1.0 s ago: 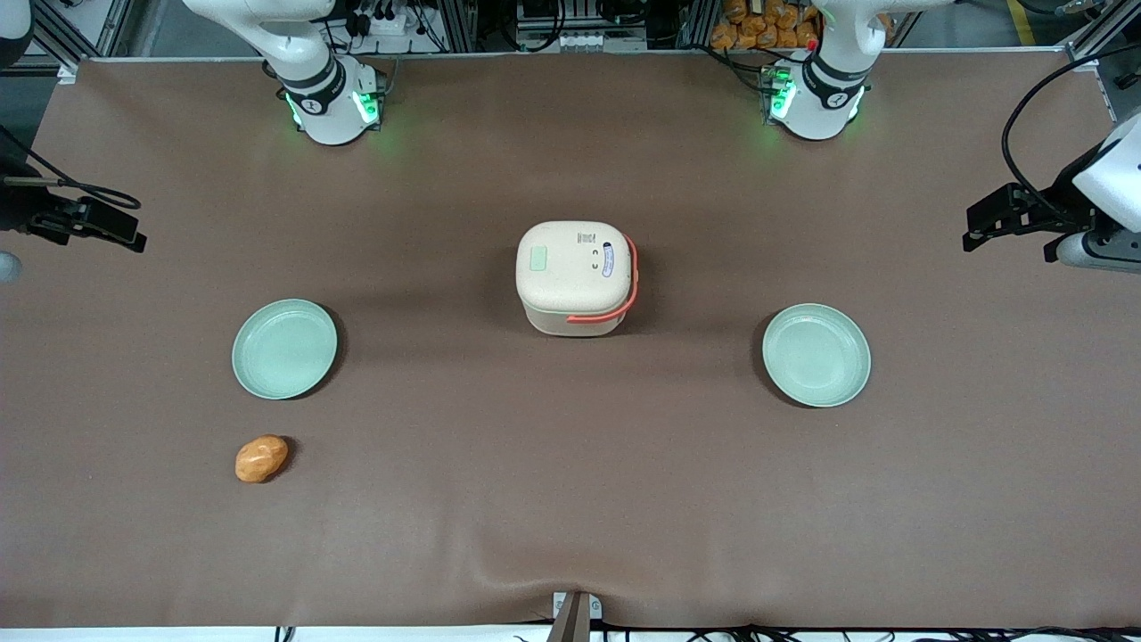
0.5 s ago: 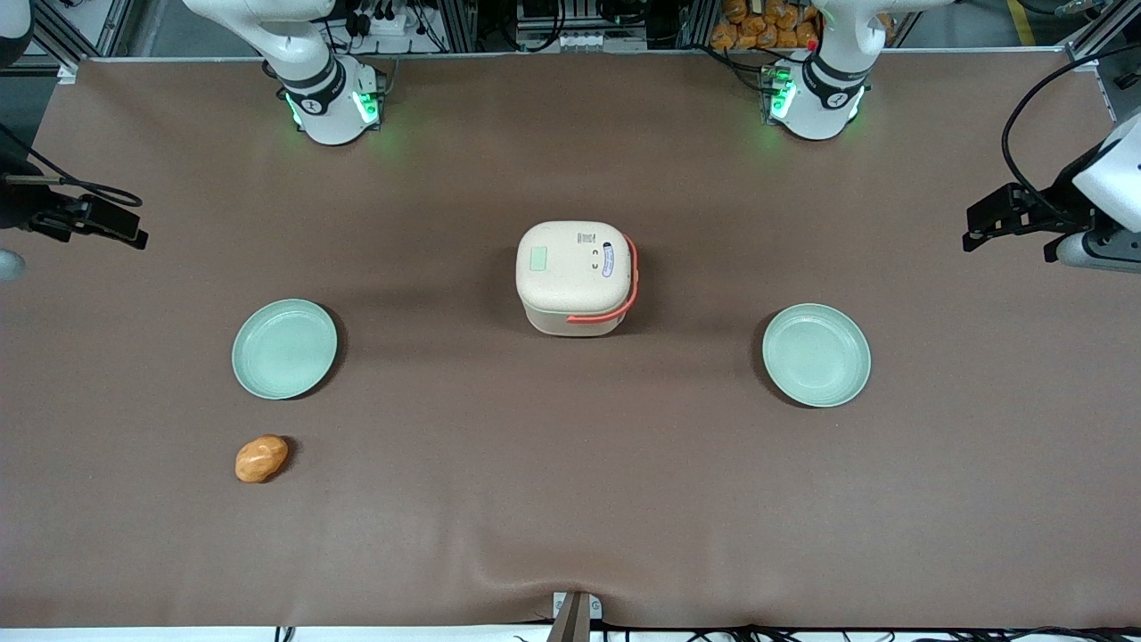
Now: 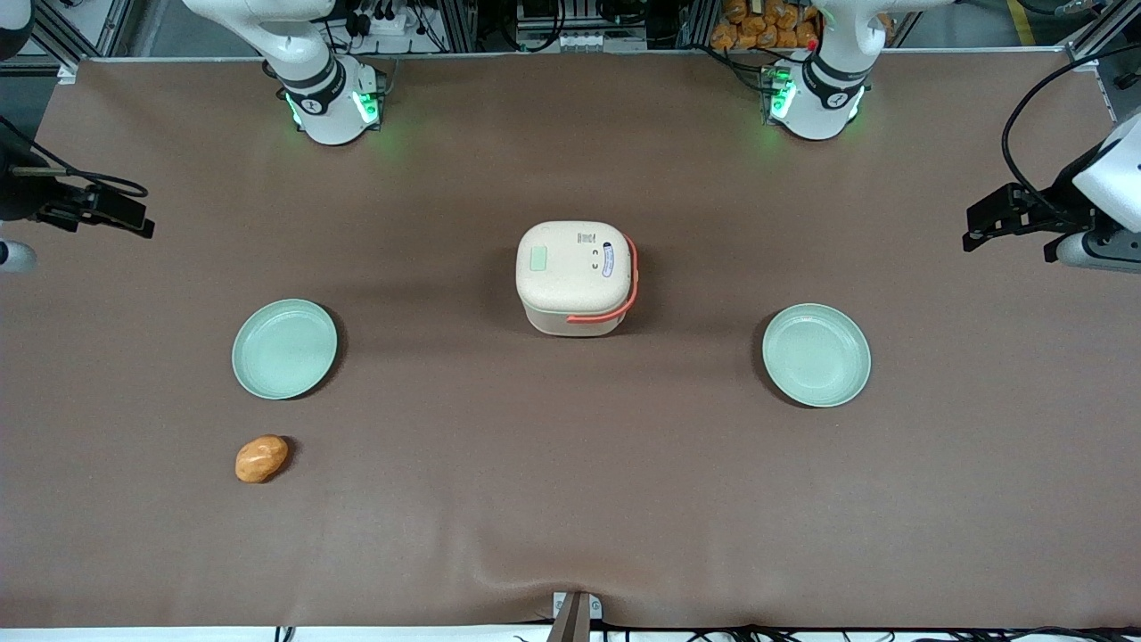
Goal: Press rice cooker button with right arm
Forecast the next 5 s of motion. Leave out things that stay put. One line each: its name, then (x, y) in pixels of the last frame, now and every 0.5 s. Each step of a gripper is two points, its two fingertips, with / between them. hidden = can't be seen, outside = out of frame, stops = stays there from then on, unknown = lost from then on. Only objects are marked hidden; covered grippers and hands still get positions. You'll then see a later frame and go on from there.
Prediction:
gripper: (80, 226)/(149, 231) (158, 222)/(218, 214) (281, 228)/(343, 205) (462, 230)/(490, 224) (509, 244)/(509, 244) (525, 253)/(526, 252) (533, 250)/(533, 250) (538, 249)/(538, 249) (540, 251)/(541, 251) (543, 254)/(543, 254) (506, 257)/(543, 250)

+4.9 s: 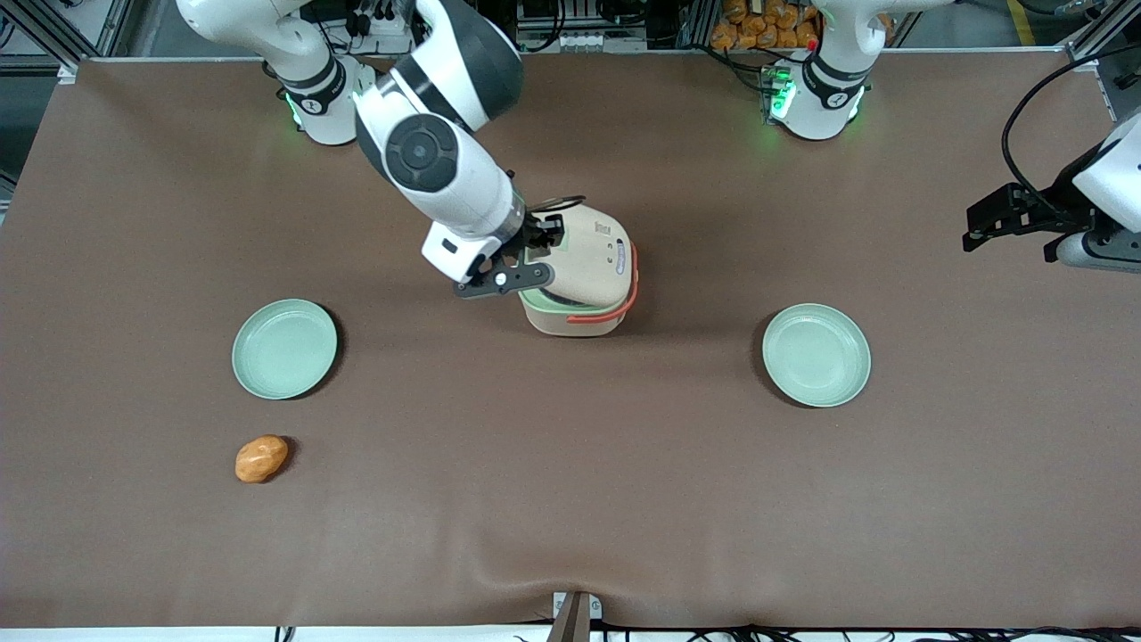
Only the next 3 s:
cream rice cooker lid: (581, 255) (601, 248) (621, 242) stops
gripper: (523, 254)/(547, 250) (453, 262)/(512, 254) (338, 237)/(401, 233) (178, 231)/(243, 244) (80, 243)/(149, 249) (66, 241)/(135, 246) (55, 240)/(127, 246)

